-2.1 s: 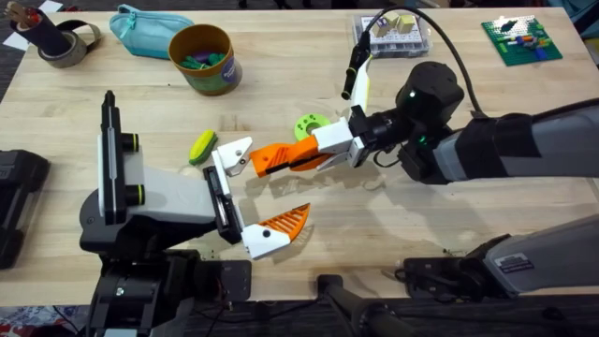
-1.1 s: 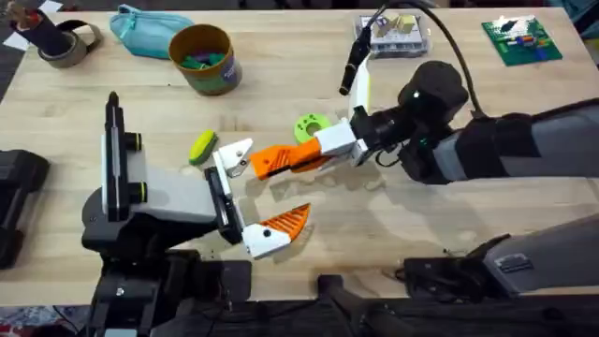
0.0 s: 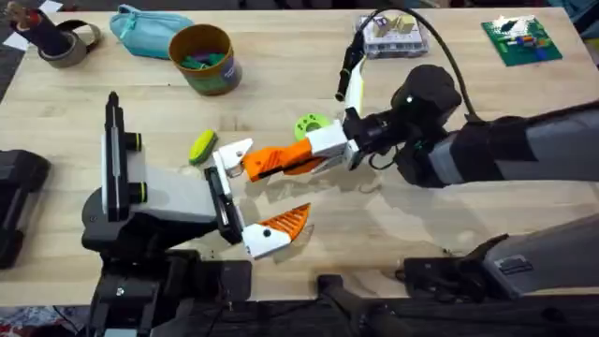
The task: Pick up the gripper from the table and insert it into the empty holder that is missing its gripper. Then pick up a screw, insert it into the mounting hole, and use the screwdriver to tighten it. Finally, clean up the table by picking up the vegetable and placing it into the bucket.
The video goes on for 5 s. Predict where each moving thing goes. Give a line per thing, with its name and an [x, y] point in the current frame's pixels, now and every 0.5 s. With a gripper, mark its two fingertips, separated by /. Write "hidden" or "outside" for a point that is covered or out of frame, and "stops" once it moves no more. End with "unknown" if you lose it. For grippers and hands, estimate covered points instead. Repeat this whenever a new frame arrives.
orange gripper finger: [269, 162] [268, 160] [264, 158] [261, 157] [258, 156] [256, 154] stops
robot's right gripper: [284, 164]/[284, 164] [283, 162]/[283, 162] [276, 161]/[276, 161] [273, 156]/[273, 156] [270, 158]/[270, 158] [268, 156]/[268, 156] [267, 156]/[267, 156] [262, 156]/[262, 156] stops

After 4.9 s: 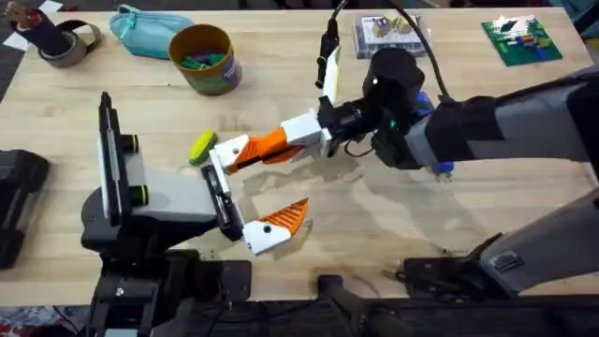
robot's right gripper: [262, 152]/[262, 152] [257, 137]/[265, 157] [261, 138]/[268, 158] [278, 135]/[285, 159] [276, 142]/[280, 159] [275, 147]/[278, 159] [275, 154]/[275, 154] [275, 154]/[275, 154] [276, 158]/[276, 158] [273, 158]/[273, 158] [272, 155]/[272, 155]

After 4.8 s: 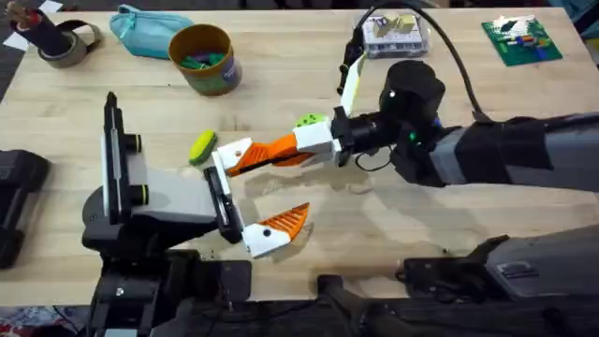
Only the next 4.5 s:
robot's right gripper: [272, 156]/[272, 156] [273, 153]/[273, 153] [269, 153]/[269, 153] [266, 151]/[266, 151] [266, 150]/[266, 150] [268, 152]/[268, 152] [262, 151]/[270, 162] [258, 149]/[271, 166] [299, 112]/[308, 134] [340, 110]/[364, 126]

